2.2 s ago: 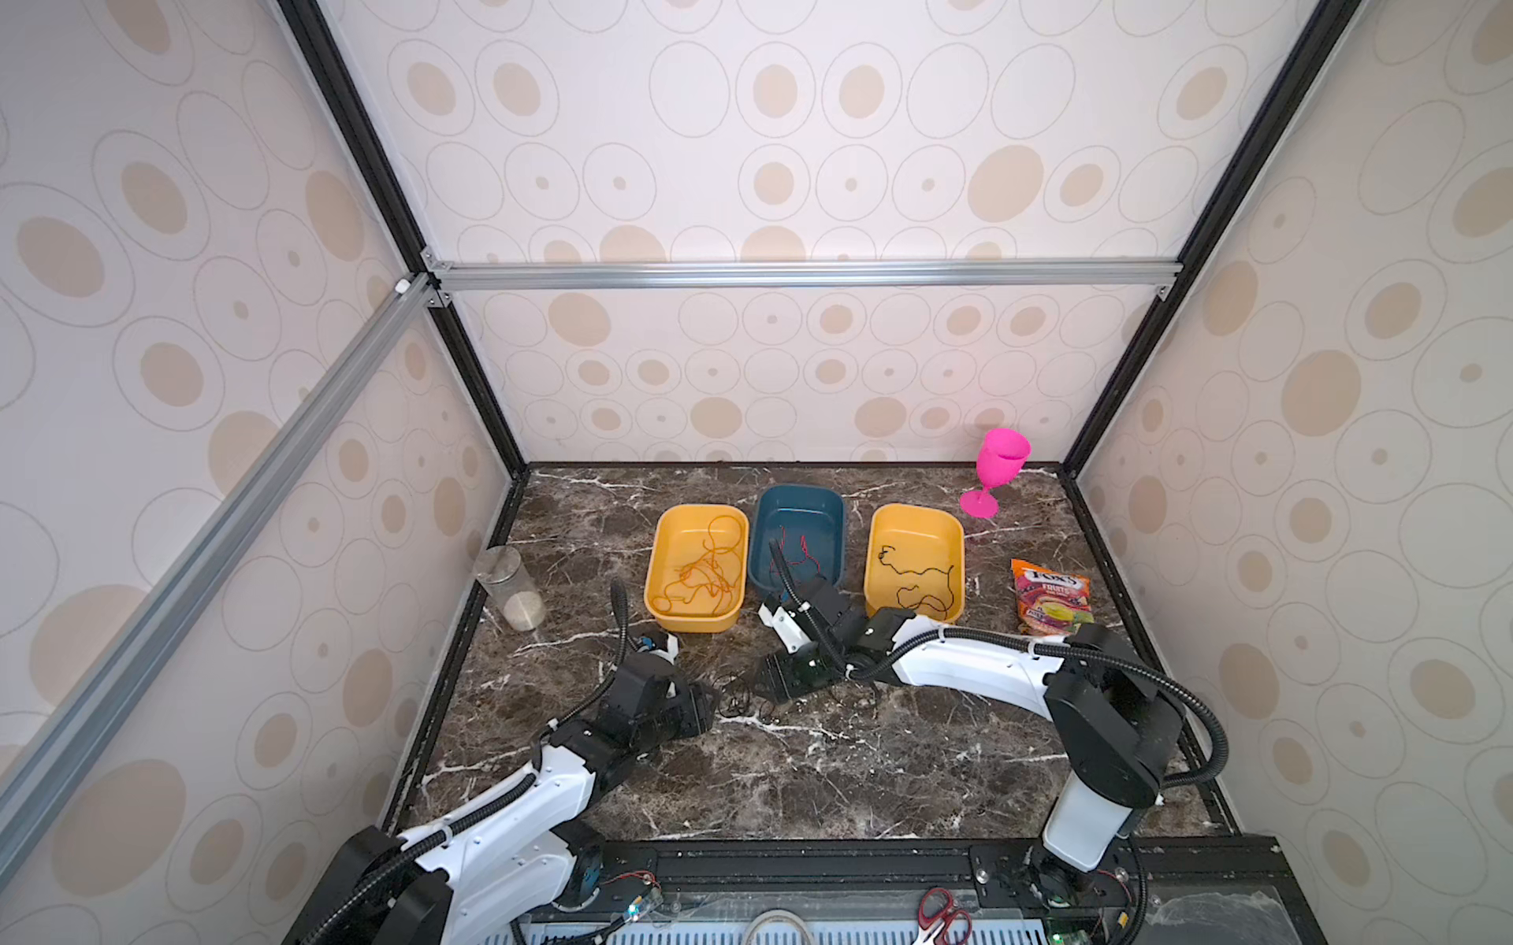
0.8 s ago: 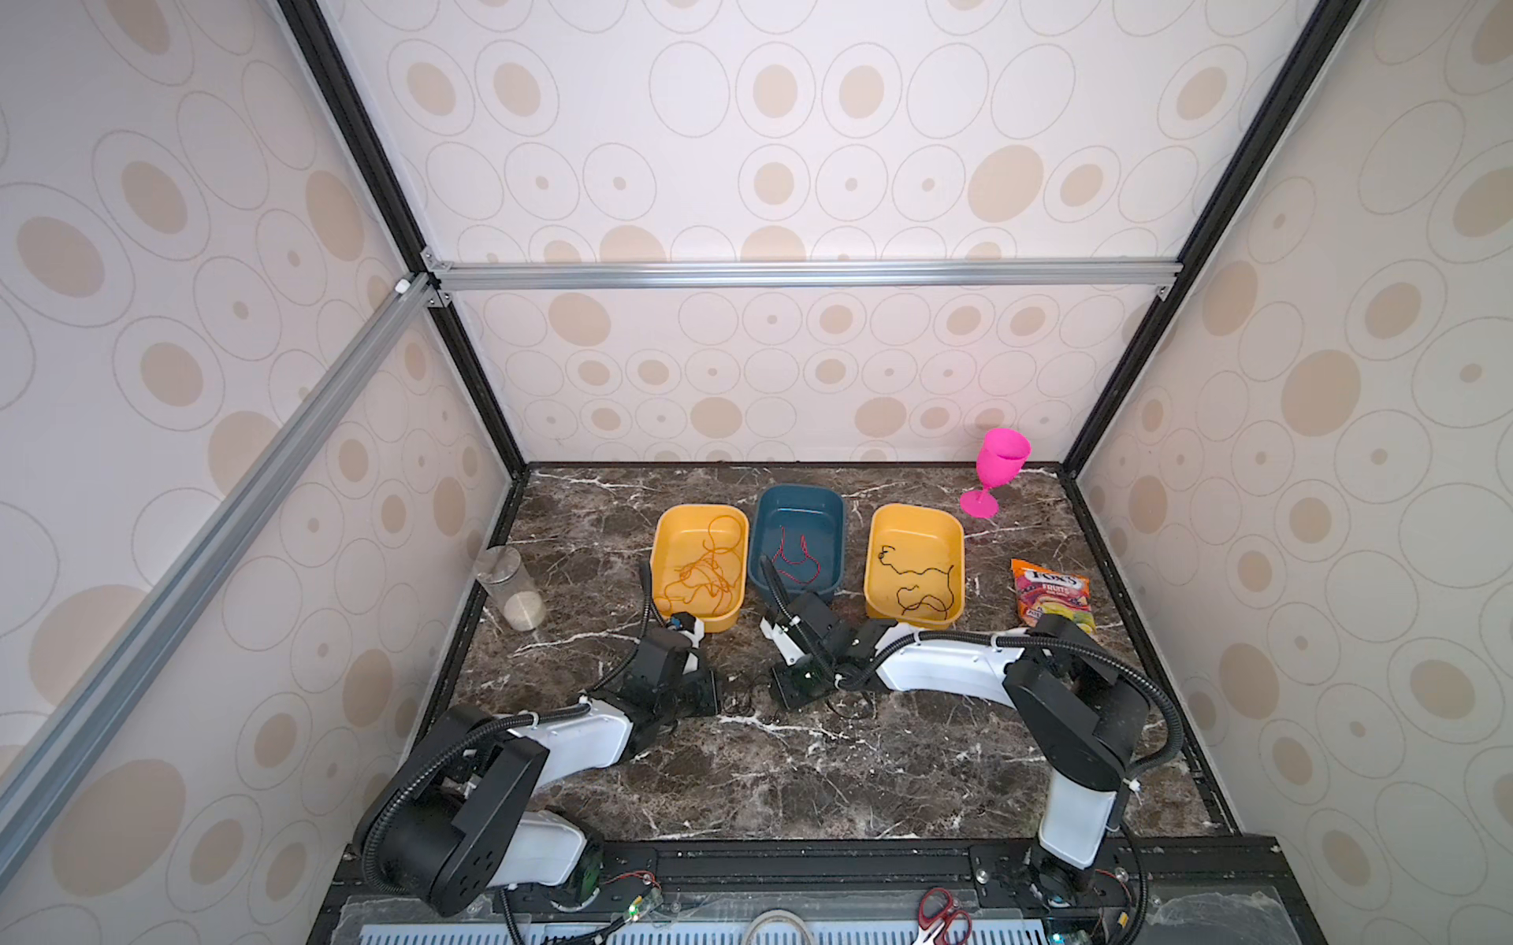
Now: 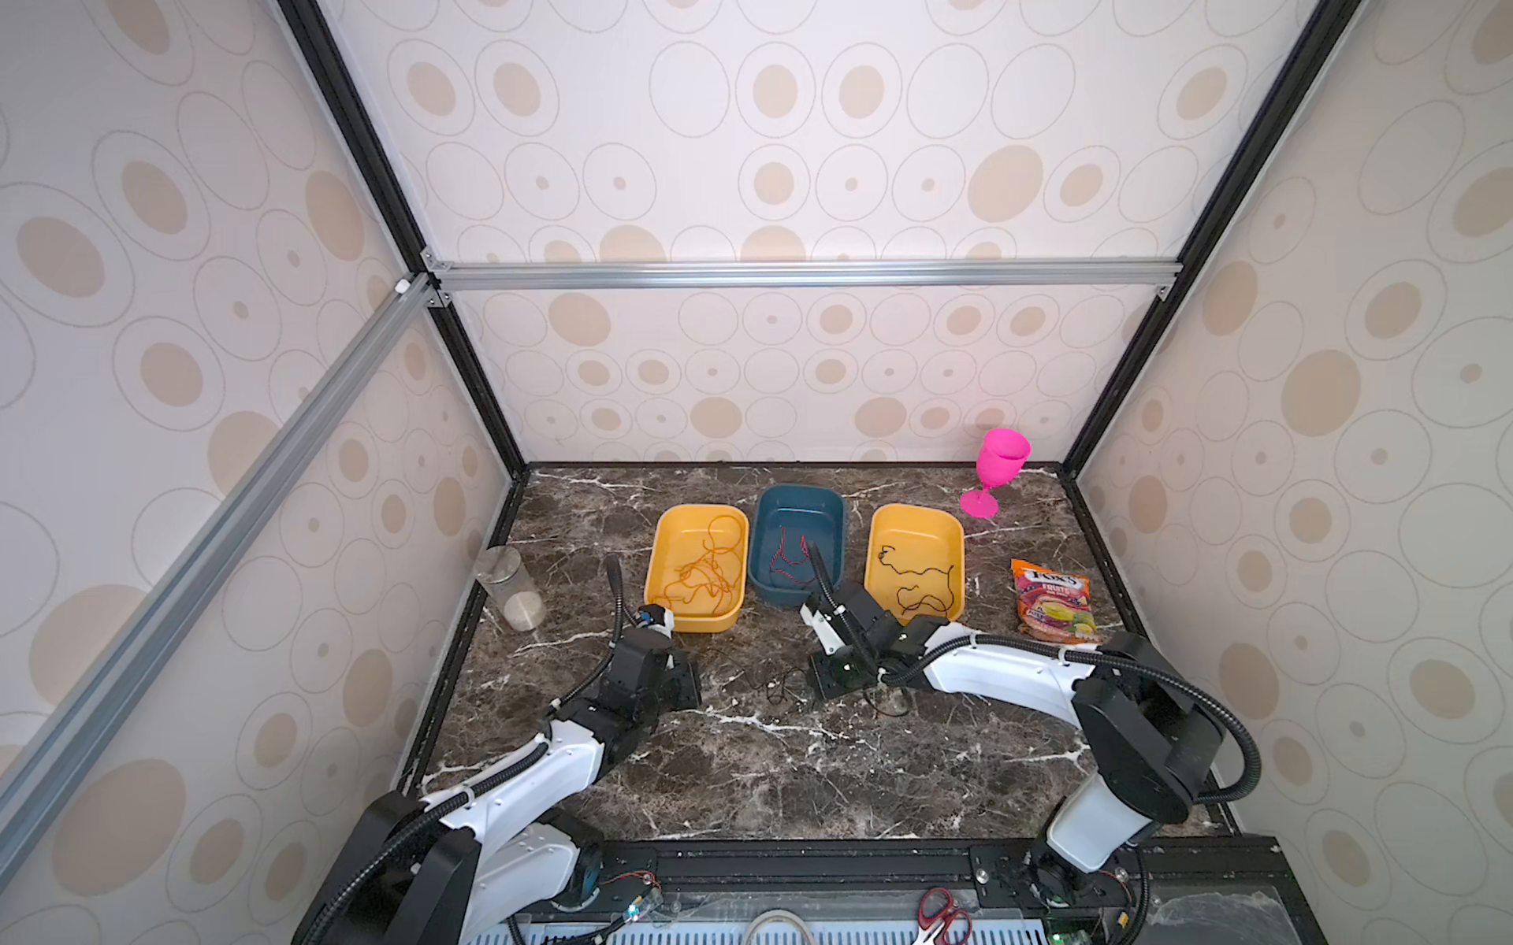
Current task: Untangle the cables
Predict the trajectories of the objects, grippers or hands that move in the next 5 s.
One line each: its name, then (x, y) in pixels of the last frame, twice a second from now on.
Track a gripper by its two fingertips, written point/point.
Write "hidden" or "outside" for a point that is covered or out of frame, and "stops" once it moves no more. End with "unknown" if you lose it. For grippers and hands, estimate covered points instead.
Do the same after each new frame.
black cable: (761, 695) (766, 695) (766, 695) (766, 697) (766, 699) (766, 699) (766, 698) (767, 694) (768, 690) (792, 665) (857, 594)
robot's left gripper: (693, 668)/(694, 667) (671, 657)/(672, 657) (675, 645)/(676, 645) (676, 644)/(677, 644) (677, 649)/(678, 649) (676, 652)/(678, 652) (676, 656)/(677, 656) (674, 656)/(675, 655) (671, 655)/(672, 655) (697, 608)/(698, 608) (771, 510)/(772, 510)
robot's right gripper: (804, 677)/(805, 677) (841, 665)/(841, 665) (835, 667)/(837, 666) (819, 687)/(837, 680) (788, 726)/(802, 720) (792, 724)/(797, 721) (776, 710)/(788, 699) (780, 724)/(787, 717) (790, 711)/(791, 710) (846, 639)/(847, 639) (908, 586)/(909, 586)

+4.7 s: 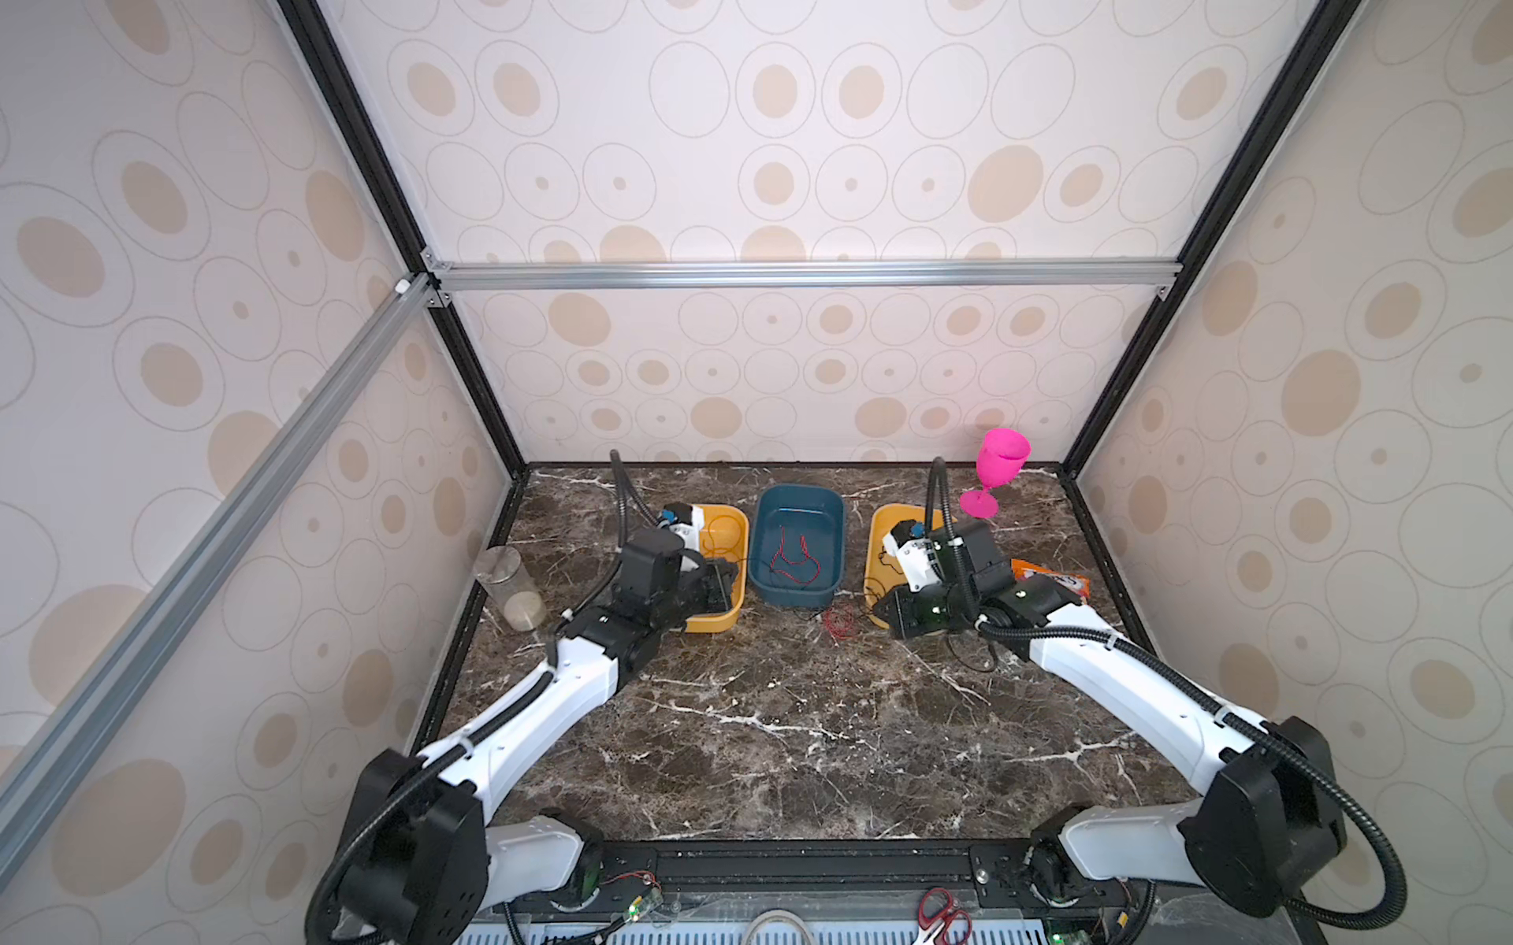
black cable: (816, 643) (884, 562) (905, 569) (922, 575) stops
robot's left gripper: (735, 570)/(736, 570) (785, 462)/(786, 461) (884, 493)/(885, 493) (894, 539)/(915, 540) (889, 534)/(913, 536) (902, 556)/(918, 557) (905, 561)/(906, 561) (893, 549)/(894, 549) (896, 559)/(912, 559) (905, 562)/(927, 562) (907, 560)/(928, 560)
robot's right gripper: (873, 607)/(874, 607) (914, 588)/(916, 589) (929, 581)/(932, 581) stops

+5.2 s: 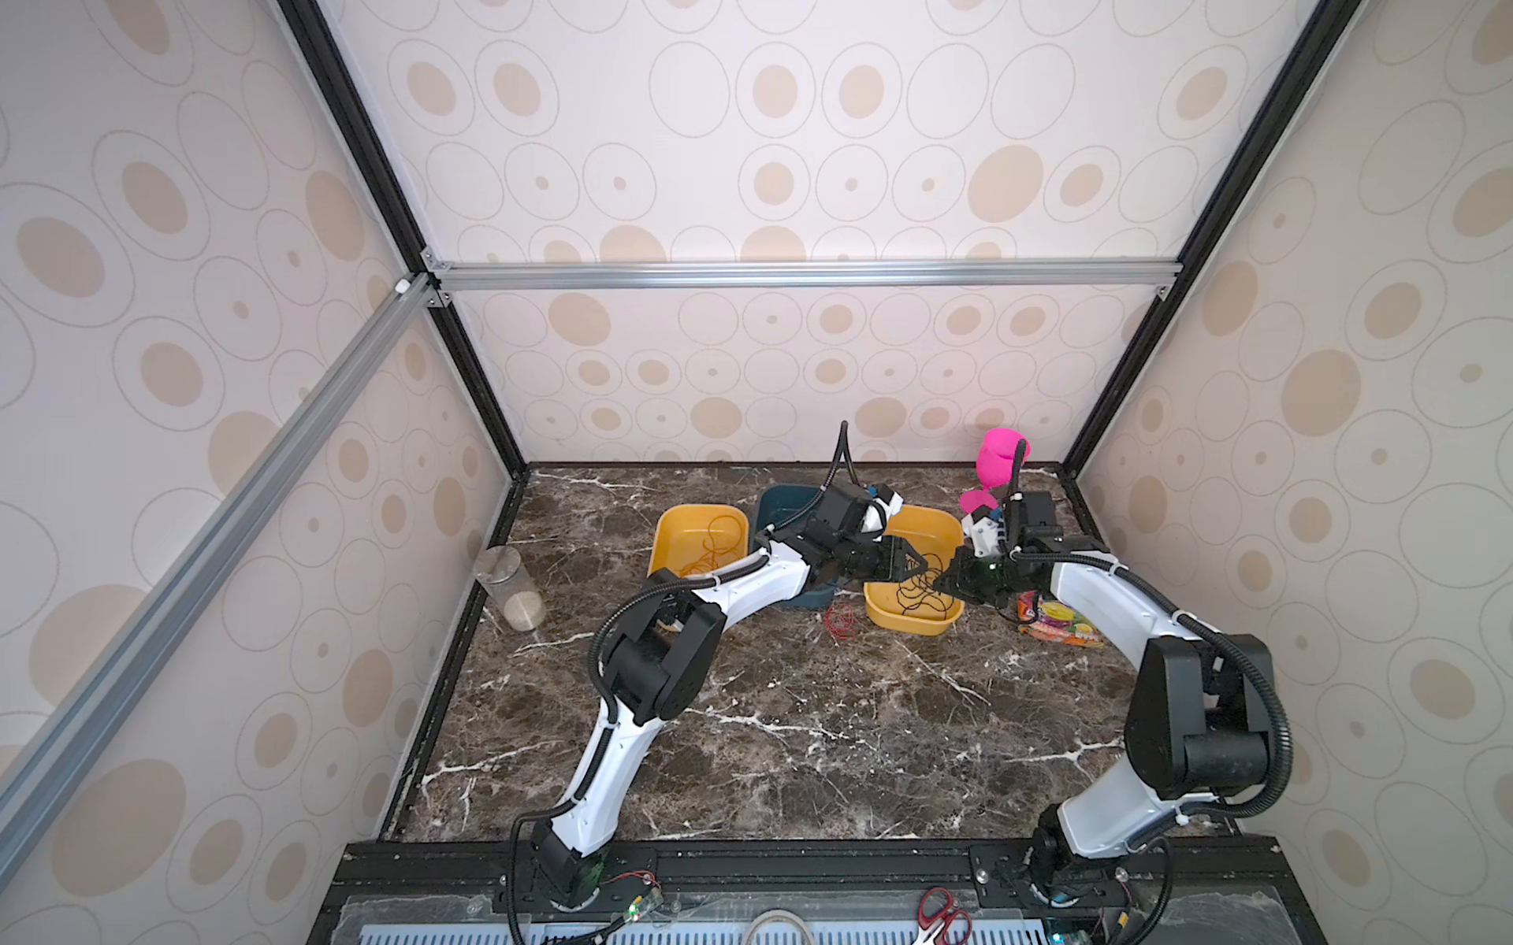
robot's left gripper: (911, 566)/(928, 566) (917, 574)/(918, 574) (915, 566)/(916, 566) (915, 563)/(916, 563) (919, 552)/(920, 551) (896, 550)/(922, 546) (884, 518)/(913, 517) (790, 599)/(819, 596) (756, 619)/(783, 614) (756, 619)/(783, 615) (778, 613)/(801, 610)
robot's right gripper: (935, 582)/(937, 582) (934, 582)/(937, 583) (934, 584)/(938, 585) (928, 582)/(938, 586) (929, 590)/(940, 594) (933, 586)/(945, 590) (924, 586)/(938, 591) (848, 614)/(868, 616) (840, 601)/(856, 603) (845, 608)/(846, 608) (840, 599)/(841, 599)

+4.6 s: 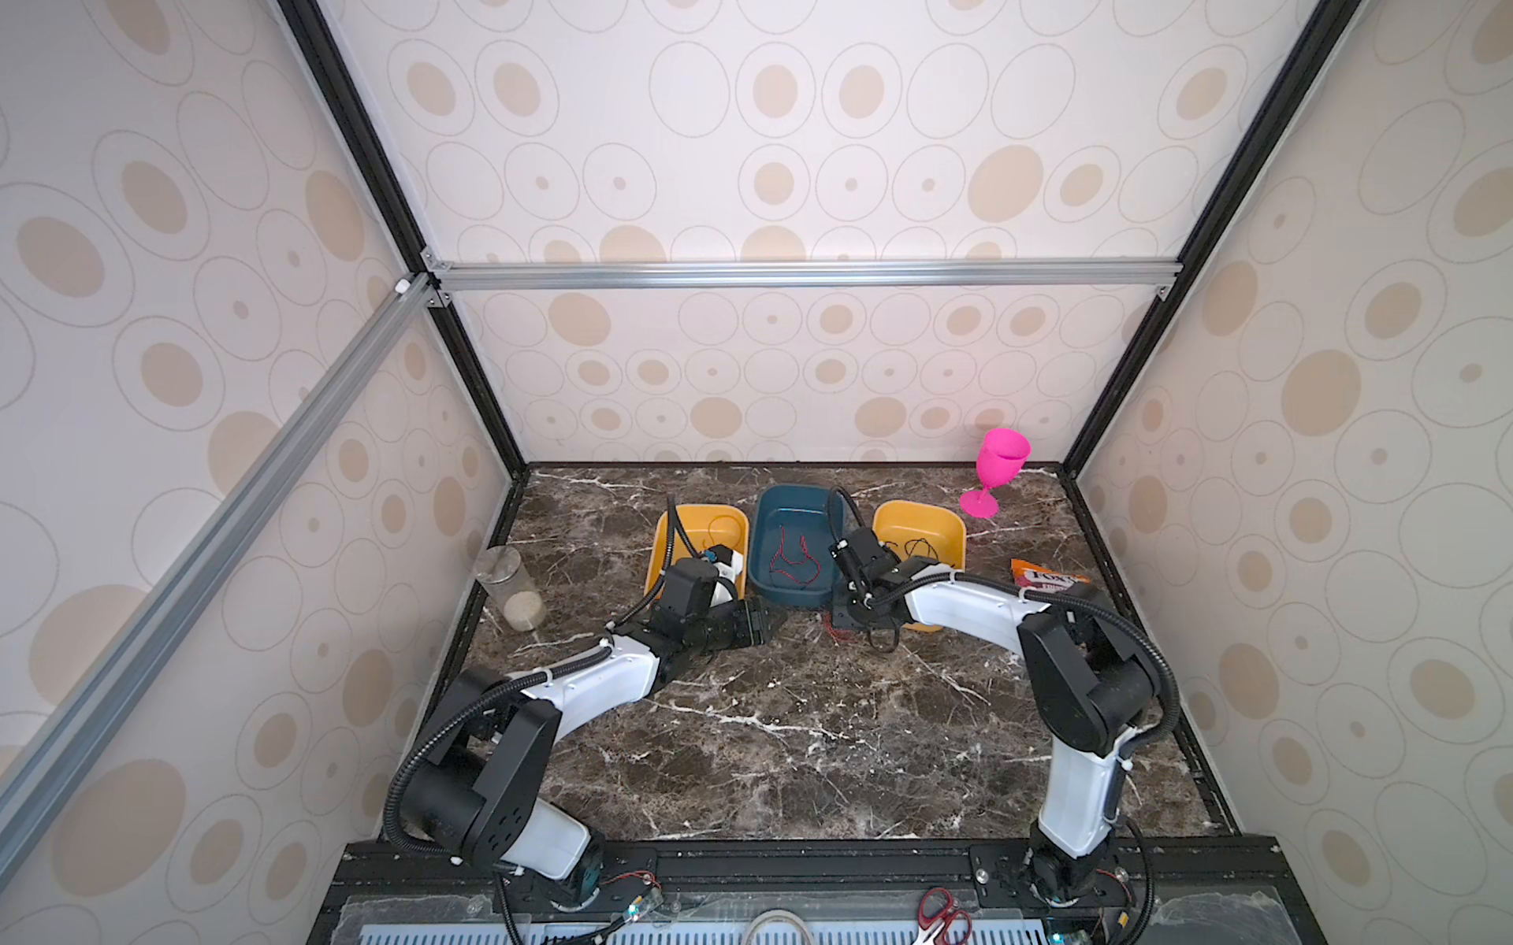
red cable: (835, 626) (829, 628) (823, 629) (818, 631) (815, 637) (811, 647) (797, 643) (814, 649) (862, 686) (844, 689) (830, 694)
robot's left gripper: (758, 619)/(784, 615) (784, 613)/(805, 611) (786, 619)/(806, 617) (807, 642)/(823, 640) (817, 646)/(818, 646) (803, 646)/(804, 646) (789, 635)/(789, 635) (782, 633)/(784, 633) (766, 653)/(781, 648) (793, 664)/(813, 661) (812, 677)/(830, 676)
robot's right gripper: (846, 609)/(846, 609) (838, 600)/(839, 600) (831, 590)/(832, 590) (821, 592)/(821, 591) (829, 585)/(830, 585) (899, 591)/(899, 591) (952, 639)/(952, 639) (943, 651)/(943, 651) (907, 666)/(907, 666) (865, 642)/(865, 642) (849, 633)/(849, 633)

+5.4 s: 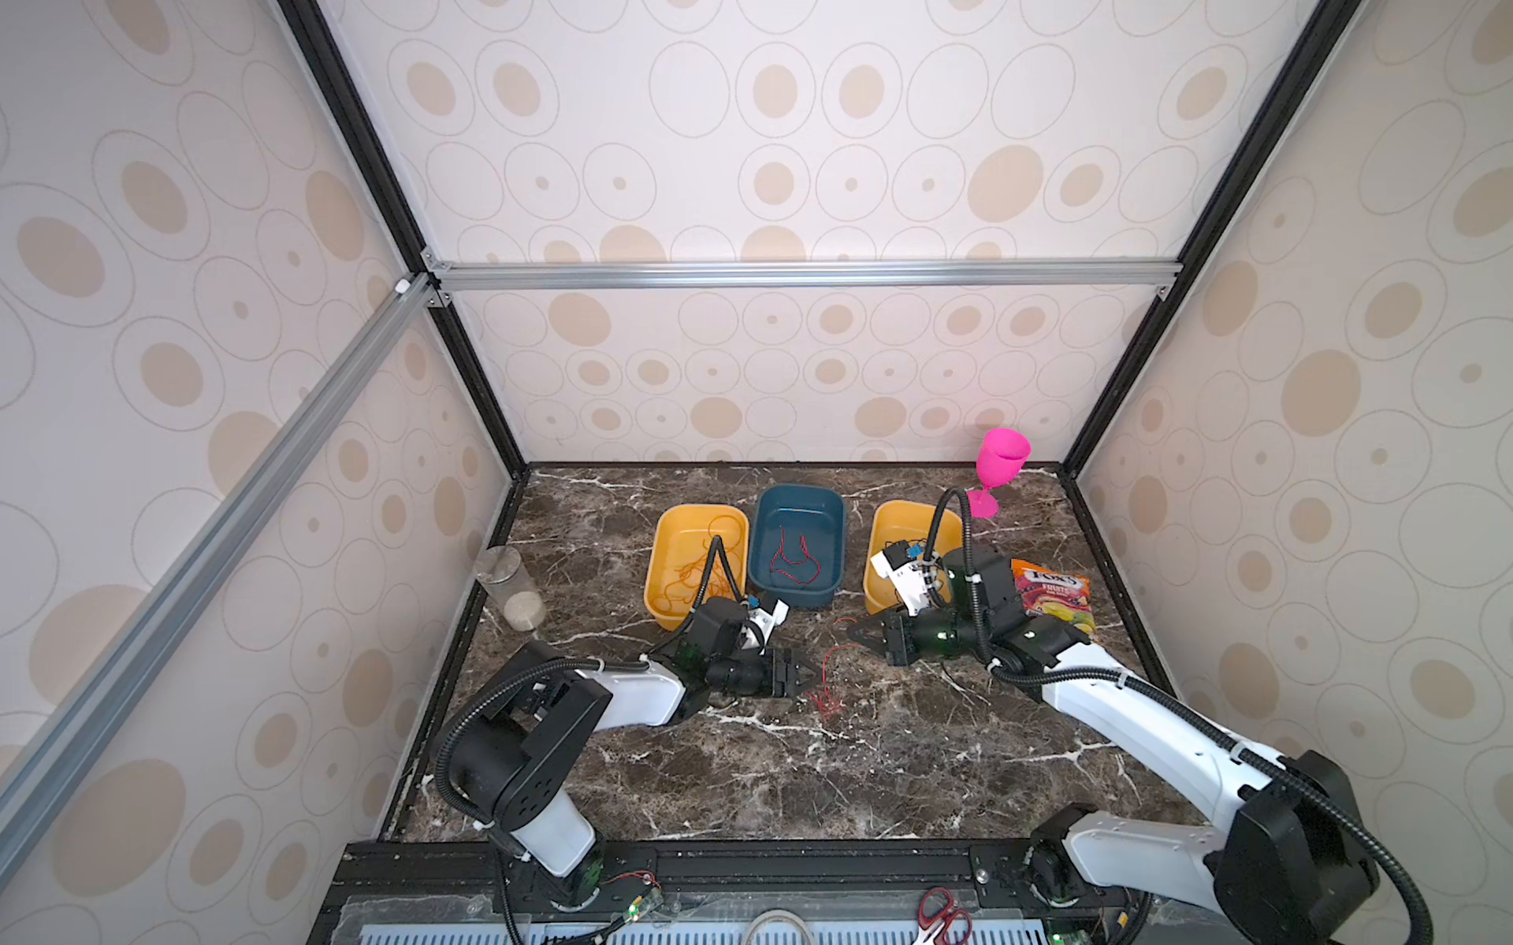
red cable: (823, 692) (823, 692) (830, 683) (767, 671) (735, 663) (763, 616) (795, 565) (802, 553) (804, 550) (797, 562) (792, 565)
robot's left gripper: (802, 679)/(824, 677) (807, 690)/(826, 690) (811, 694)/(812, 694) (780, 671)/(782, 671) (741, 658)/(742, 658) (746, 612)/(747, 612) (773, 554)/(774, 554) (774, 558)/(784, 556) (760, 544)/(783, 543) (742, 556)/(767, 554) (724, 553)/(753, 550)
robot's right gripper: (847, 631)/(847, 631) (845, 629)/(845, 629) (866, 623)/(866, 622) (984, 622)/(985, 622) (1010, 641)/(1011, 642) (969, 570)/(970, 570) (927, 470)/(928, 470) (858, 464)/(858, 464) (828, 480)/(828, 480) (796, 516)/(800, 516) (800, 529)/(824, 527)

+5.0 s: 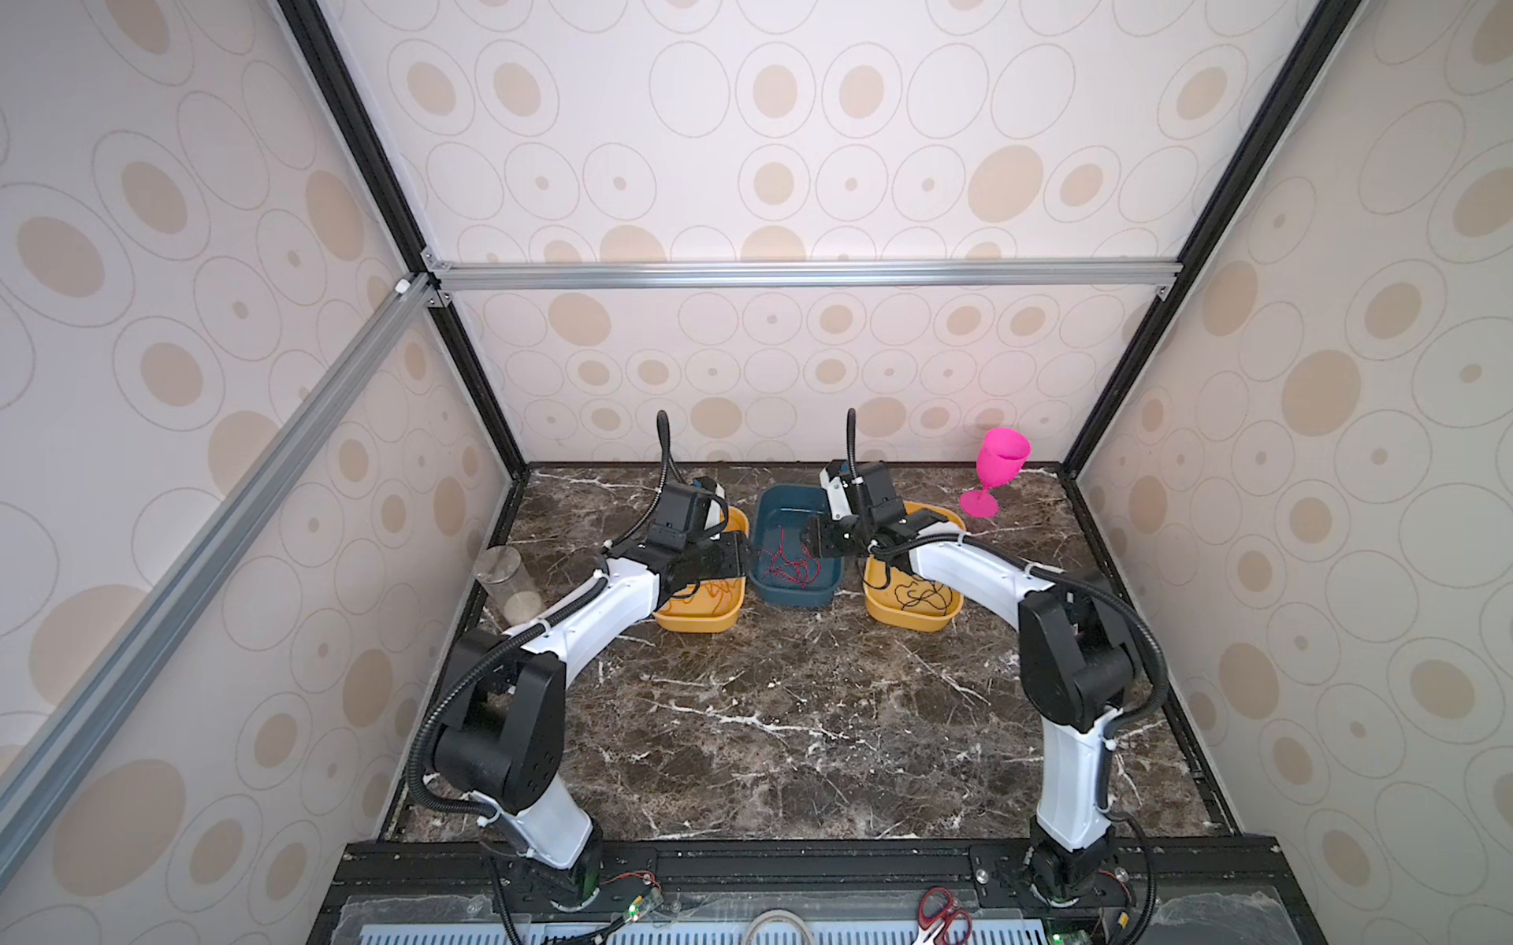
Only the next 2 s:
robot's left gripper: (724, 553)/(753, 550) (631, 577)/(683, 570) (568, 607)/(629, 599) (566, 600)/(628, 594) (560, 589)/(621, 582)
robot's right gripper: (799, 529)/(824, 527) (892, 544)/(943, 541) (996, 608)/(1062, 620) (968, 603)/(1027, 605) (974, 583)/(1034, 589)

